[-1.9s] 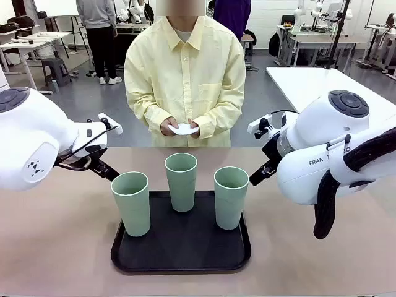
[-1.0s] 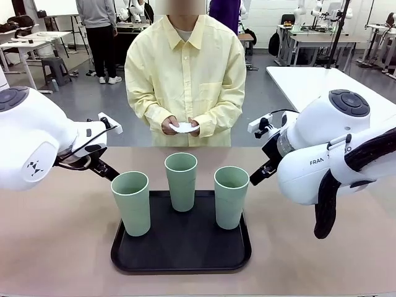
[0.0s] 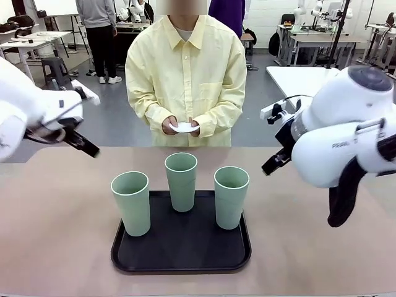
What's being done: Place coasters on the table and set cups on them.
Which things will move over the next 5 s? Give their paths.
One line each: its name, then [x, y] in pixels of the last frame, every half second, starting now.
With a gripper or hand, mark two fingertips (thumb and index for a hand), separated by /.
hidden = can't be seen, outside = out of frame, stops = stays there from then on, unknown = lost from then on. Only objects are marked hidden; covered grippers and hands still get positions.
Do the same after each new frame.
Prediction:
white paper coaster: [184, 127] [184, 127] [184, 127] [184, 127] [185, 128] [185, 128] [184, 128] [183, 128] [137, 139] [72, 171] [70, 175]
stack of white paper coasters: [184, 127] [184, 127] [184, 127] [185, 128] [186, 128] [186, 128] [185, 128] [184, 128] [189, 130] [195, 129] [188, 129]
hand on the left: [177, 126]/[177, 131] [177, 126]/[177, 131] [177, 126]/[177, 131] [178, 126]/[178, 131] [178, 127]/[178, 132] [177, 127]/[178, 132] [175, 126]/[177, 131] [173, 127]/[175, 132] [129, 137]/[130, 140] [69, 166]/[59, 164] [101, 152]/[97, 153]
hand on the right: [192, 126]/[190, 131] [192, 126]/[190, 131] [192, 126]/[190, 131] [192, 126]/[191, 131] [193, 126]/[191, 132] [193, 126]/[191, 132] [193, 126]/[190, 131] [192, 126]/[189, 132] [196, 127]/[192, 133] [201, 126]/[197, 132] [195, 126]/[191, 132]
robot's left gripper: [96, 155]/[74, 140] [72, 183]/[52, 167] [59, 187]/[38, 171] [35, 147]/[34, 158] [36, 136]/[35, 164] [21, 131]/[16, 162] [20, 145]/[12, 176] [14, 153]/[3, 183] stops
robot's right gripper: [288, 159]/[267, 173] [322, 185]/[298, 201] [328, 186]/[302, 204] [321, 165]/[310, 163] [349, 202]/[350, 186] [377, 207]/[379, 190] outside stops

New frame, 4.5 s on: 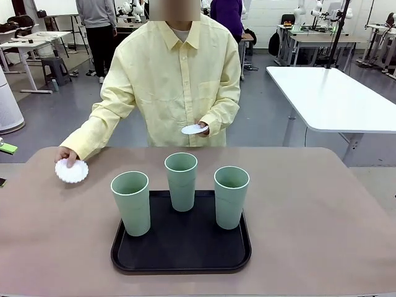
white paper coaster: [72, 171] [70, 175] [69, 179] [68, 183] stops
stack of white paper coasters: [195, 129] [188, 129] [181, 129] [176, 128] [175, 128] [179, 127] [183, 126] [184, 126] stops
hand on the left: [69, 166]/[59, 164] [101, 152]/[97, 153] [134, 139]/[135, 142] [160, 128]/[166, 133] [163, 127]/[167, 133] [170, 125]/[172, 131] [174, 124]/[176, 130] [175, 124]/[177, 130] stops
hand on the right: [201, 126]/[197, 132] [195, 126]/[191, 132] [188, 126]/[184, 132] [183, 126]/[179, 132] [182, 126]/[178, 132] [186, 125]/[184, 131] [190, 124]/[188, 130] [191, 124]/[189, 130] stops
robot's left gripper: [14, 153]/[4, 183] [14, 153]/[4, 183] [15, 153]/[4, 183] [24, 141]/[11, 150] [60, 147]/[53, 136] [76, 161]/[72, 148] [76, 159]/[75, 143] [98, 169]/[107, 148] [87, 184]/[101, 163] [88, 193]/[104, 171] [86, 192]/[101, 170]

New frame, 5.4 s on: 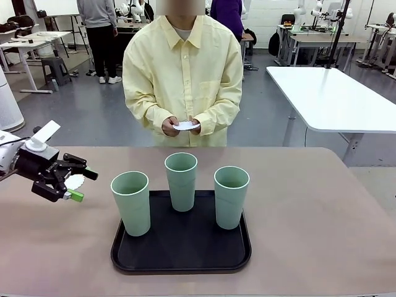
robot's left gripper: [83, 198]/[97, 178] [84, 214]/[104, 188] [93, 213]/[111, 188] [105, 212]/[121, 189] [113, 216]/[130, 194] [118, 218]/[135, 197] [122, 222]/[140, 201] [125, 229]/[143, 208] [127, 236]/[147, 215] [129, 242]/[150, 220] [145, 236]/[148, 233]

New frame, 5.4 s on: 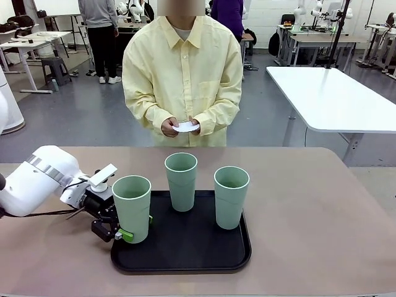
green plastic cup: [132, 208] [81, 157] [44, 127] [30, 130] [16, 132] [32, 139] [50, 146] [50, 146] [51, 147] [54, 153] [55, 159]
robot's left gripper: [134, 241]/[152, 223] [92, 185]/[108, 166] [69, 163]/[86, 146] [49, 155]/[60, 142] [31, 156]/[38, 146] [51, 163]/[57, 151] [65, 170]/[70, 158] [65, 170]/[70, 158] [65, 170]/[71, 158] [68, 176]/[74, 163] [69, 184]/[76, 170]

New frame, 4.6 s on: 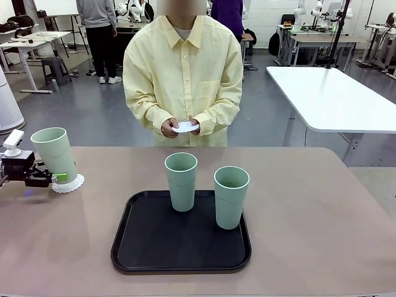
green plastic cup: [54, 155] [55, 160] [56, 162] [57, 163] [57, 164] [57, 164] [56, 164] [53, 165] stops
robot's left gripper: [69, 178]/[75, 165] [69, 184]/[76, 171] [69, 185]/[76, 171] [69, 185]/[77, 172] [67, 187]/[76, 172] [65, 188]/[75, 171] [62, 190]/[74, 173] [51, 191]/[64, 175] [48, 192]/[61, 176] stops

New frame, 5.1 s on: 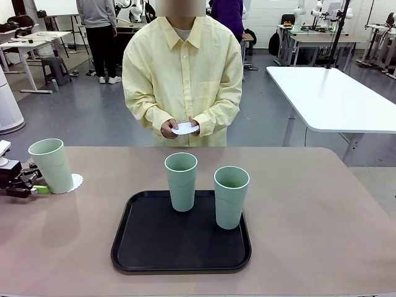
robot's left gripper: [48, 190]/[60, 174] [49, 185]/[60, 168] [49, 184]/[60, 167] [45, 183]/[55, 166] [32, 179]/[41, 162] [25, 171]/[30, 154] [19, 171]/[23, 156] [32, 162]/[31, 149] [28, 166]/[26, 151] [29, 165]/[27, 151] [16, 174]/outside

